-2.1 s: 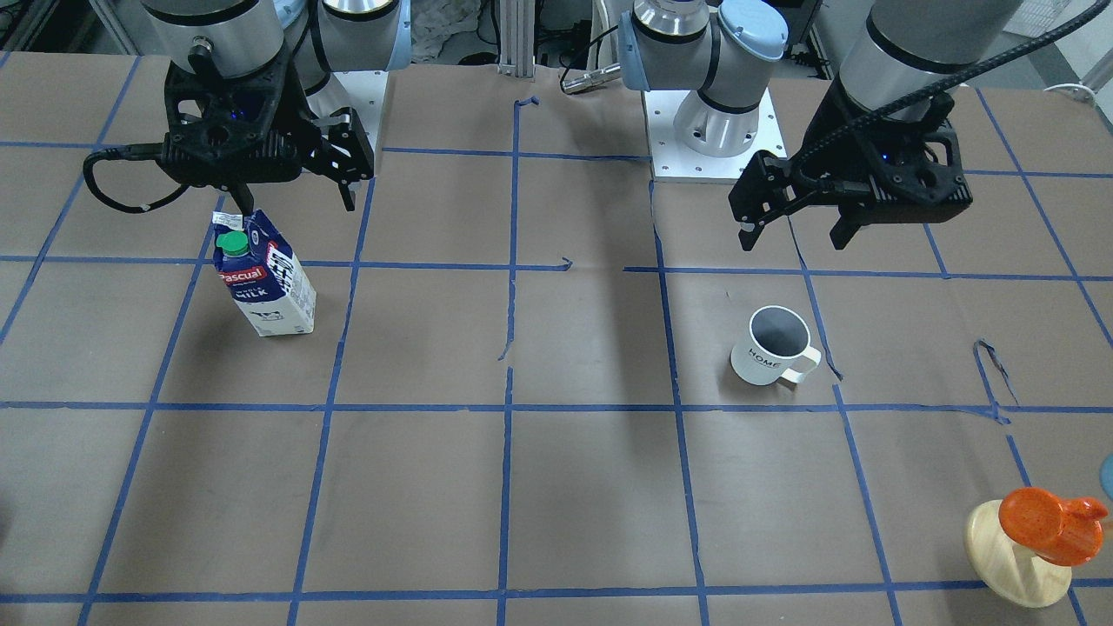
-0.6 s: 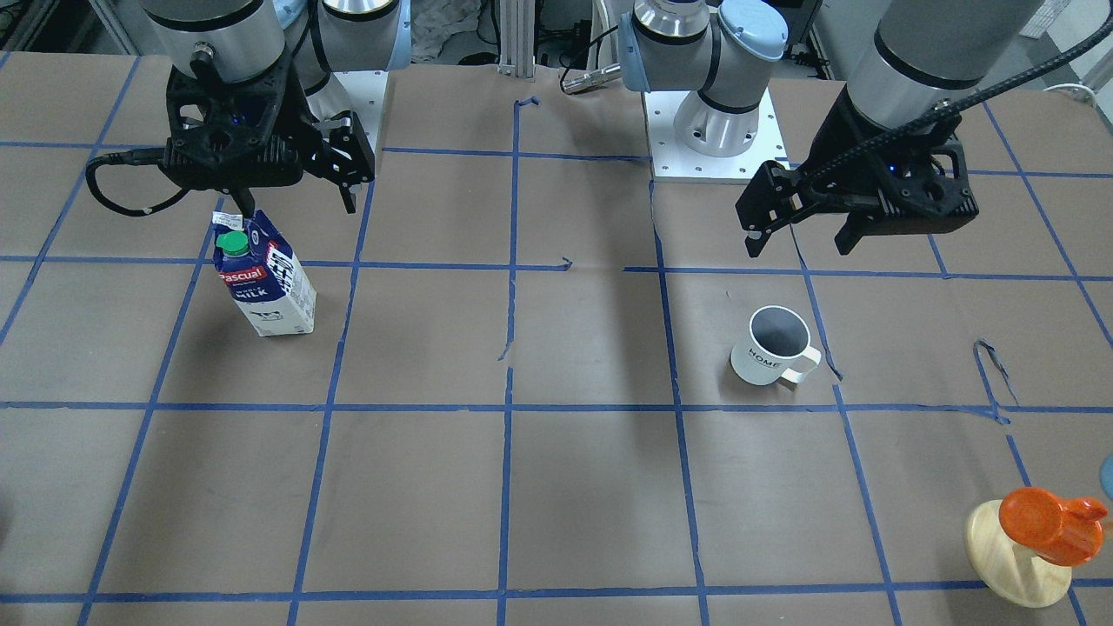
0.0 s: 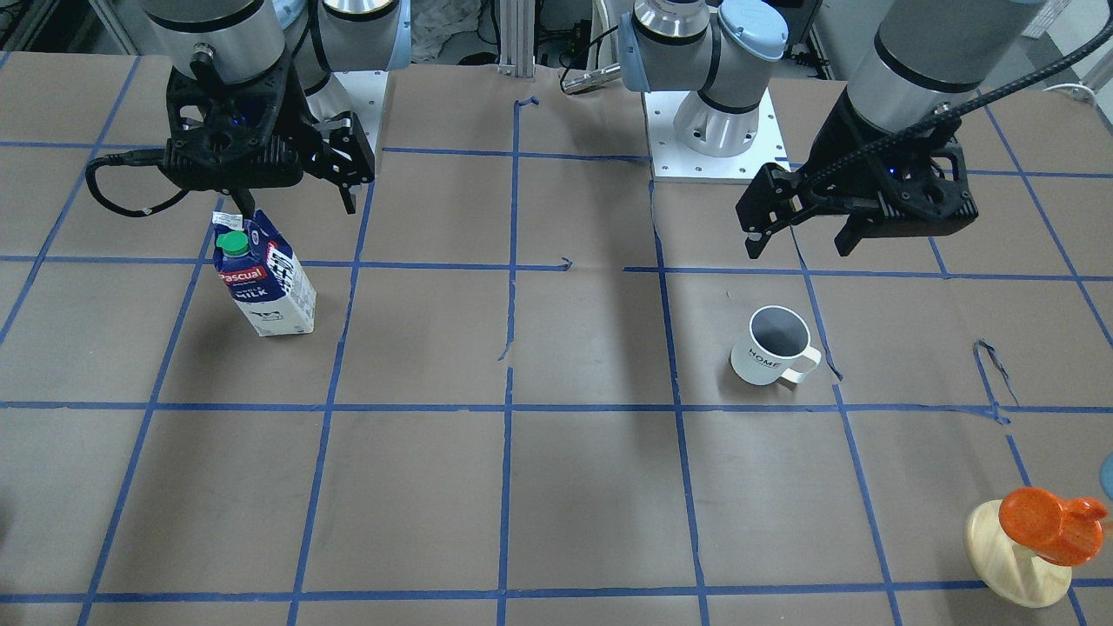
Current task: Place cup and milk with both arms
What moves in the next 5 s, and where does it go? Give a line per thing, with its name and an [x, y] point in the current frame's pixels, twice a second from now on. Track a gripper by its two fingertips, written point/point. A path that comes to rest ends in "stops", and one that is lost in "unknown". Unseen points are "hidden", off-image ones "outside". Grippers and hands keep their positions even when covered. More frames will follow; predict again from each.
white mug: [772, 346] [772, 346] [772, 346] [772, 346] [772, 346] [772, 346] [771, 350] [771, 353] [743, 363] [667, 359] [574, 330]
robot's left gripper: [835, 249]/[754, 252] [840, 253]/[760, 257] [862, 260]/[788, 269] [876, 263]/[815, 280] [858, 280]/[808, 302] [835, 302]/[788, 323] [818, 316]/[775, 336] [796, 328]/[780, 338] [777, 342]/[775, 344] [673, 338]/[671, 340] [583, 302]/[582, 304]

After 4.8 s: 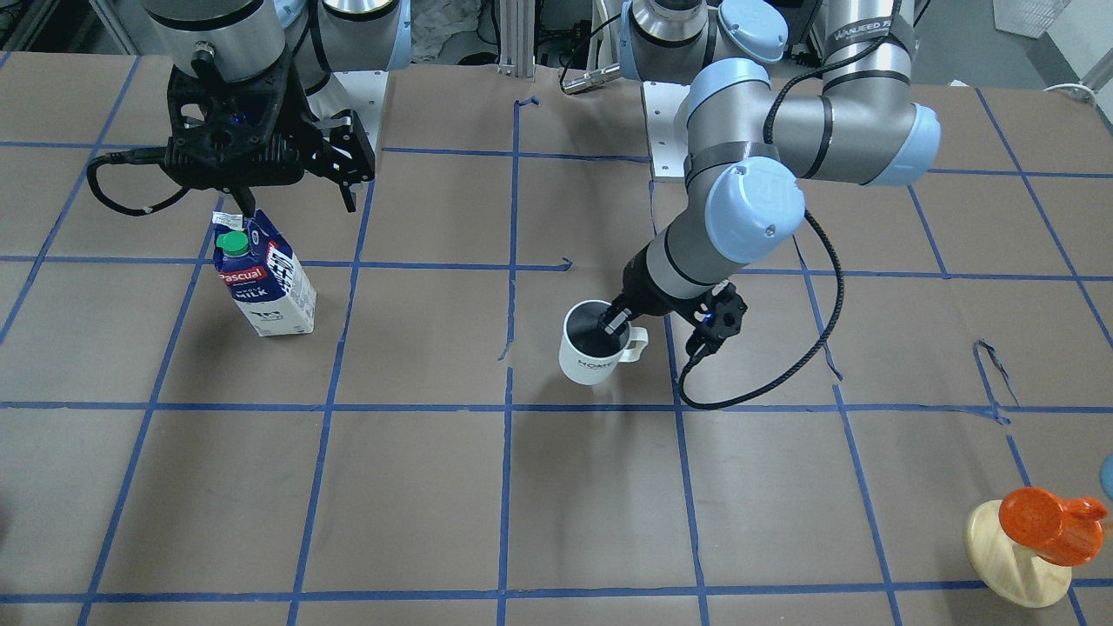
white mug: [596, 343] [536, 308] [528, 304] stops
robot's left gripper: [612, 317]/[610, 320] [551, 283]/[549, 285] [535, 276]/[533, 279] [535, 283]/[531, 287] [548, 272]/[521, 300] [591, 284]/[546, 322] [674, 293]/[622, 327] [794, 271]/[730, 303] [837, 261]/[774, 296] [826, 276]/[758, 302] [816, 275]/[737, 274]
robot's right gripper: [348, 207]/[255, 210] [348, 207]/[255, 211] [348, 209]/[255, 213] [346, 210]/[253, 214] [348, 211]/[255, 215] [338, 233]/[246, 236] [275, 266]/[191, 272] [276, 257]/[201, 265] [281, 245]/[210, 252] [258, 246]/[223, 249] [258, 254]/[228, 256]

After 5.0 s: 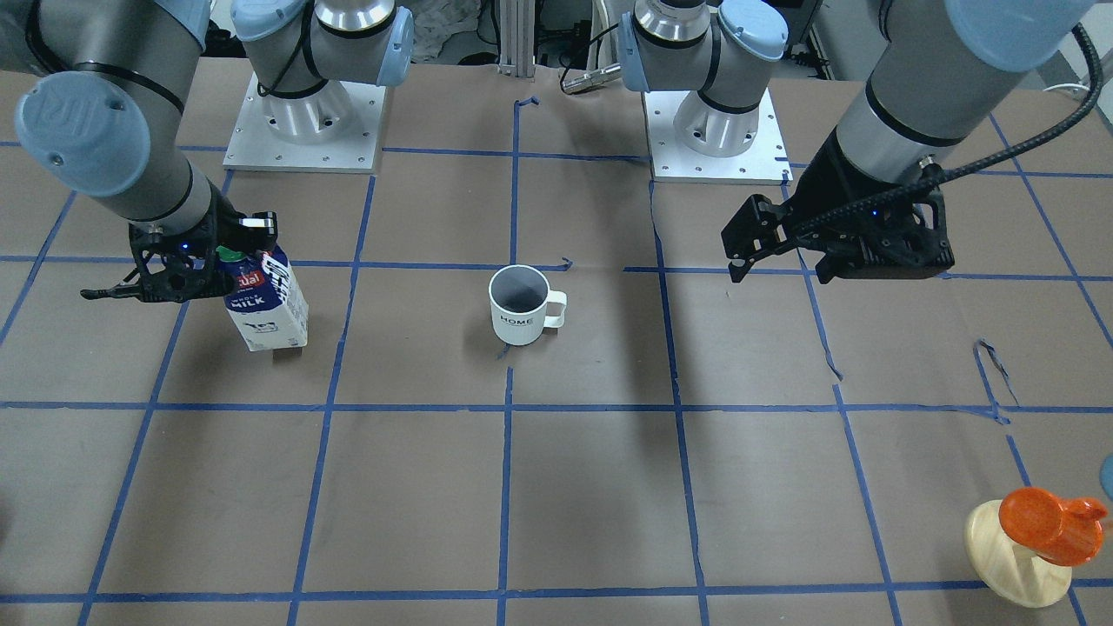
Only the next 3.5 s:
blue and white milk carton: [263, 294] [338, 288] [427, 270] [446, 273] [448, 282] stops
robot's right gripper: [256, 253]/[226, 256] [334, 248]/[306, 249] [436, 227]/[410, 227] [459, 241]/[433, 241] [458, 248]/[430, 248] [467, 248]/[398, 246] [448, 208]/[364, 204] [430, 207]/[339, 202]

